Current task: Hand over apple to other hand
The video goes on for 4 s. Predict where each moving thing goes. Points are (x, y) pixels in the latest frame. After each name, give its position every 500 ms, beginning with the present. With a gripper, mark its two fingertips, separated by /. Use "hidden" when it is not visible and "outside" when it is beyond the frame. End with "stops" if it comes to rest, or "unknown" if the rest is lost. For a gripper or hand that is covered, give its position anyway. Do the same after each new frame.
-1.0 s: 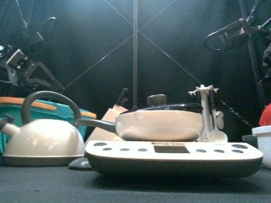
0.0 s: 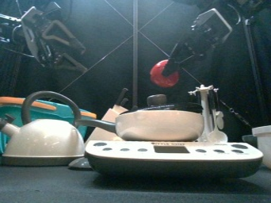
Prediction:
red apple: (165, 74) (155, 74) (145, 74) (139, 74) (138, 75) (137, 77) (136, 78) stops
left gripper: (84, 51)/(87, 70) (107, 52)/(104, 75) (130, 54)/(121, 79) (143, 55)/(131, 83) (144, 55)/(132, 87) (142, 58)/(131, 89) (139, 64)/(130, 89) (139, 65)/(130, 91) (139, 66)/(130, 92)
right gripper: (164, 75)/(163, 71) (153, 77)/(153, 72) (142, 78)/(142, 73) (135, 80)/(136, 73) (134, 81)/(135, 74) (134, 82)/(134, 76) (133, 83)/(134, 77) (132, 85)/(134, 78) (132, 88)/(135, 78)

